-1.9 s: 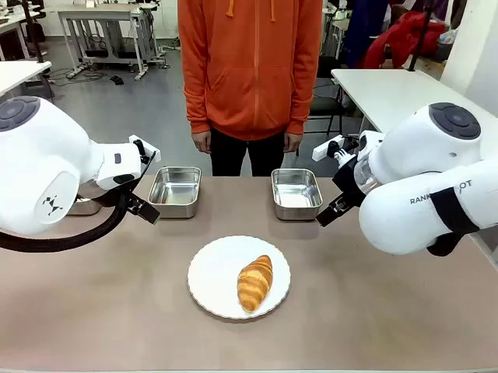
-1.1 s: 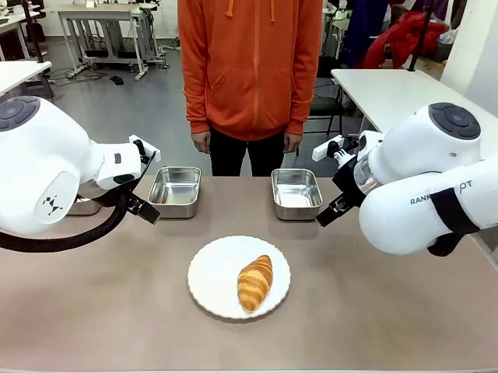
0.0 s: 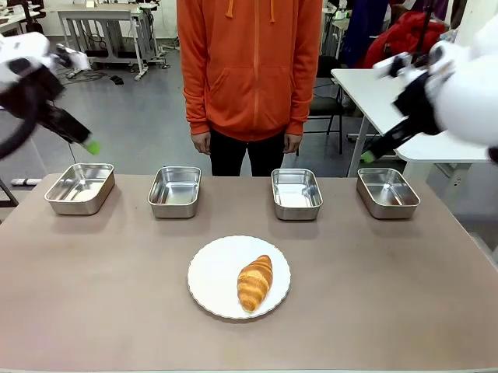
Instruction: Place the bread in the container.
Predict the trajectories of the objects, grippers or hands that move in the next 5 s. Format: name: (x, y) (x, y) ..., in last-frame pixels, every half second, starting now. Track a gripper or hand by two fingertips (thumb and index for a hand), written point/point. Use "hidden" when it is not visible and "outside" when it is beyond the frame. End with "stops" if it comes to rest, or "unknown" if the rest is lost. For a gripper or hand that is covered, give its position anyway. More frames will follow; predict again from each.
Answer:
hand on the left: (209, 149)/(208, 154) (209, 149)/(208, 154) (209, 148)/(208, 153) (204, 149)/(203, 153) (199, 149)/(198, 154) (215, 148)/(214, 153) (212, 152)/(212, 157) stops
robot's left gripper: (92, 153)/(69, 141) (1, 145)/outside (5, 147)/outside outside outside outside outside stops
robot's right gripper: (391, 142)/(364, 158) (465, 132)/(445, 146) (464, 135)/(445, 149) (479, 124)/(460, 138) (495, 106)/(476, 117) outside/(481, 110) stops

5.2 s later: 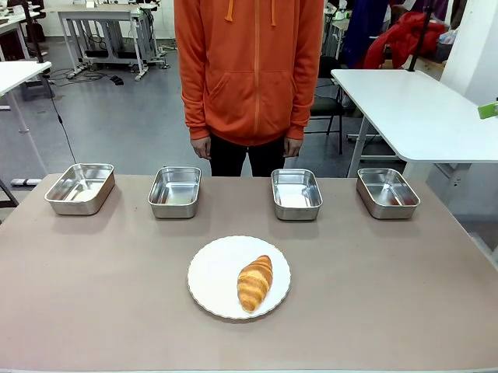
hand on the right: (285, 153)/(284, 157) (285, 152)/(284, 157) (285, 152)/(284, 156) (285, 152)/(284, 156) (286, 152)/(285, 156) (286, 152)/(286, 156) (286, 152)/(286, 157) (286, 152)/(285, 157) (287, 153)/(287, 158) (291, 155)/(293, 161) (350, 158)/(370, 162)

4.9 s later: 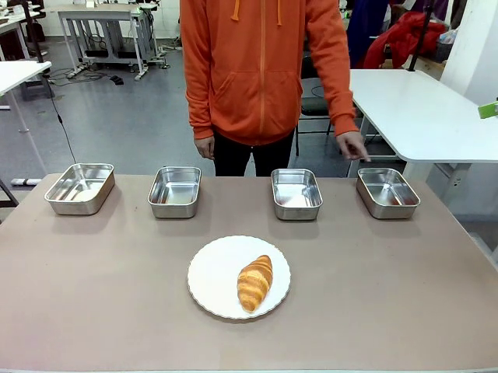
hand on the left: (213, 154)/(212, 159) (228, 150)/(227, 155) (237, 152)/(236, 157) (231, 151)/(230, 156) (219, 151)/(218, 156) (207, 152)/(206, 158) (209, 152)/(208, 157) stops
hand on the right: (348, 157)/(369, 161) (360, 163)/(377, 168) (359, 166)/(377, 168) (358, 165)/(377, 168) (357, 161)/(377, 168) (357, 157)/(377, 169) stops
robot's right gripper: outside/(482, 111) outside/(482, 111) outside/(482, 111) outside/(482, 111) (467, 92)/(444, 100) (377, 123)/(339, 125) (313, 169)/(272, 166) (314, 166)/(272, 162) (299, 204)/(255, 196) (284, 250)/(241, 238) (279, 259)/(237, 249)

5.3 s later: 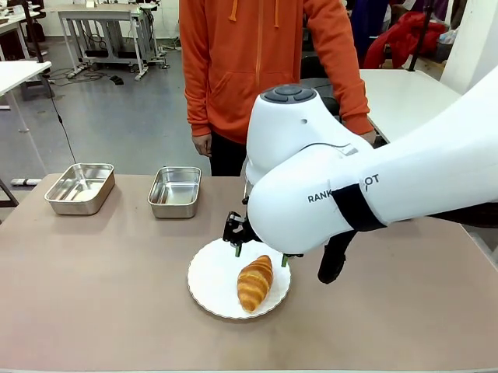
golden croissant: (255, 283) (255, 283) (255, 283) (255, 284) (255, 284) (258, 265) (303, 225) (366, 198) (363, 200) (385, 184) (397, 176)
robot's right gripper: (281, 263)/(239, 252) (279, 282)/(239, 269) (274, 294)/(234, 281) (267, 295)/(242, 287) (264, 290)/(247, 286) (264, 283)/(247, 279) (302, 220)/(283, 217) (369, 200)/(354, 200) (367, 202)/(352, 203) (390, 186)/(376, 187) (400, 180)/(388, 181)

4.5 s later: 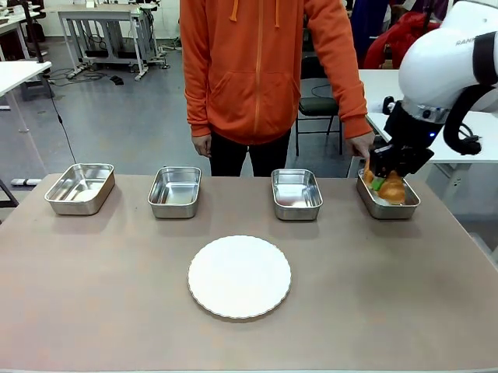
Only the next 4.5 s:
golden croissant: (385, 184) (397, 176) (395, 176) (393, 175) (387, 181) (385, 191) (390, 192) stops
hand on the right: (355, 155)/(373, 167) (355, 155)/(375, 169) (355, 155)/(375, 168) (355, 155)/(374, 168) (355, 155)/(375, 168) (355, 155)/(375, 169) (343, 155)/(359, 167) (314, 155)/(321, 162) (295, 151)/(299, 154) (287, 151)/(288, 155)
robot's right gripper: (390, 186)/(376, 187) (400, 180)/(388, 181) (392, 180)/(380, 181) (402, 177)/(380, 179) (403, 174)/(377, 176) (404, 174)/(377, 176) (404, 174)/(377, 176) (408, 160)/(379, 162) (405, 170)/(371, 174) (400, 195)/(362, 200)

